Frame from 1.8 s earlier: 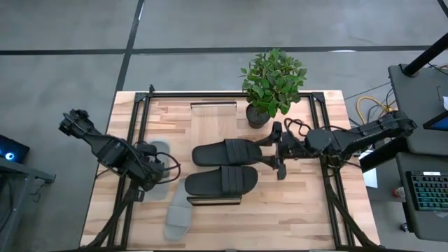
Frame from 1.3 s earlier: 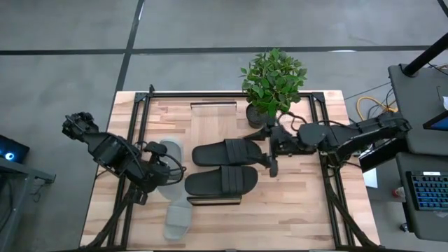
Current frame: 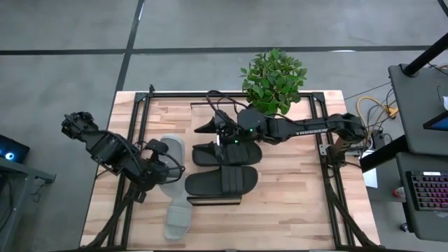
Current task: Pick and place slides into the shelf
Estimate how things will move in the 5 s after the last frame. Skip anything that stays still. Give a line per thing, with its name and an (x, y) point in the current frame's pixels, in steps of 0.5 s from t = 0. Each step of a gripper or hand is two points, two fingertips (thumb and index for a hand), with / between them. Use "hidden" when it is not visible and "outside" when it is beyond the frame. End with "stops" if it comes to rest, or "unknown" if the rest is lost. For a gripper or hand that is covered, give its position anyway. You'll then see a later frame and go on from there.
light gray slide sandal: (172, 167) (179, 167) (185, 168) (186, 167) (185, 166) (185, 166) (183, 165) (188, 150) (207, 119) (221, 94) (226, 78)
robot's left gripper: (163, 178)/(163, 178) (171, 180)/(171, 180) (175, 178)/(175, 178) (176, 176)/(176, 176) (176, 176)/(176, 176) (174, 175)/(174, 175) (169, 166)/(166, 173) (160, 141)/(158, 154) (156, 110)/(159, 123) (141, 87)/(151, 97) (131, 80)/(143, 90)
robot's right gripper: (194, 146)/(195, 131) (191, 149)/(191, 135) (191, 150)/(191, 136) (192, 150)/(192, 138) (192, 143)/(192, 139) (191, 142)/(191, 140) (190, 141)/(190, 139) (194, 129)/(195, 126) (227, 93)/(227, 91) (245, 78)/(246, 75) (260, 51)/(261, 49)

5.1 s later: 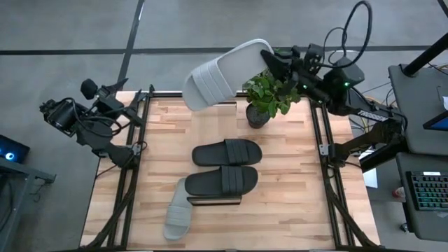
light gray slide sandal: (227, 75) (225, 72) (216, 87) (204, 107) (214, 130) (223, 145) (229, 135) (228, 134) (226, 126) stops
robot's left gripper: (131, 80)/(142, 90) (121, 74)/(133, 84) (117, 72)/(129, 81) (120, 75)/(132, 84) (119, 74)/(130, 83) (119, 74)/(130, 83) (119, 74)/(130, 83) (119, 74)/(130, 83) (132, 86)/(140, 98) (132, 93)/(133, 104) (134, 147)/(124, 156)
robot's right gripper: (261, 50)/(262, 49) (258, 53)/(259, 52) (250, 72)/(251, 73) (238, 96)/(238, 96) (250, 119)/(251, 120) (255, 133)/(256, 134) (259, 124)/(260, 125) (257, 124)/(258, 125) (254, 121)/(255, 122) stops

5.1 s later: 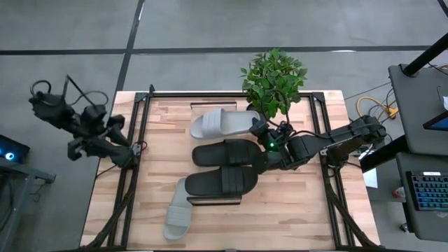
robot's left gripper: (139, 151)/(130, 159) (151, 146)/(145, 151) (157, 143)/(151, 143) (165, 143)/(161, 145) (181, 141)/(178, 144) (192, 129)/(190, 130) (202, 131)/(200, 130) (196, 129)/(192, 130) (199, 126)/(196, 126) (206, 123)/(203, 123) (208, 125)/(208, 125)

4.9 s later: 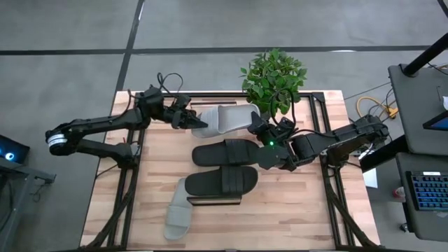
light gray slide sandal: (225, 120) (222, 117) (214, 113) (205, 111) (203, 115) (200, 115) (199, 116) (204, 120) (206, 120) (208, 119) (209, 118)
bottle with red cap: (402, 193) (402, 193) (402, 193) (402, 193) (402, 193) (402, 193) (398, 201) (392, 195) (390, 191) stops
human hand: outside outside outside outside outside (417, 235)/(411, 238) (405, 208)/(396, 212) (395, 188)/(387, 196) (398, 185)/(387, 190) outside outside
robot's left gripper: (208, 125)/(208, 126) (203, 119)/(203, 119) (194, 114)/(194, 114) (186, 113)/(186, 113) (187, 115)/(187, 115) (185, 117)/(185, 117) (186, 116)/(186, 116) (192, 120)/(192, 120) (195, 120)/(195, 120) (197, 116)/(197, 116) (198, 117)/(198, 117)
robot's right gripper: (252, 112)/(253, 113) (251, 112)/(253, 114) (251, 111)/(255, 113) (252, 106)/(257, 107) (254, 101)/(260, 102) stops

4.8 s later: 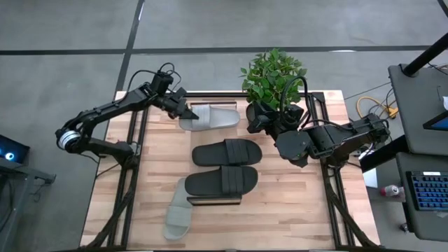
robot's left gripper: (197, 117)/(197, 117) (198, 117)/(199, 117) (196, 114)/(197, 114) (196, 115)/(197, 115) (197, 113)/(198, 112) (198, 113)/(198, 112) (197, 107)/(198, 107) (194, 105)/(196, 105) (193, 108)/(195, 108) (189, 107)/(191, 107) (182, 111)/(181, 115)

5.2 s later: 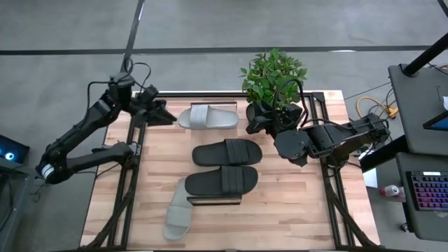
robot's left gripper: (175, 119)/(172, 123) (166, 129)/(161, 132) (157, 143)/(154, 146) (161, 123)/(159, 128) (172, 110)/(170, 118) (171, 138)/(170, 146) (168, 152)/(168, 160) (169, 172)/(169, 182) (172, 195)/(172, 204) (170, 209)/(170, 218) (167, 207)/(165, 216)
robot's right gripper: (255, 101)/(262, 100) (257, 99)/(264, 99) (264, 94)/(271, 93) (264, 95)/(270, 93) (264, 95)/(271, 93) (272, 92)/(278, 88) (279, 92)/(285, 88) (277, 96)/(283, 91) stops

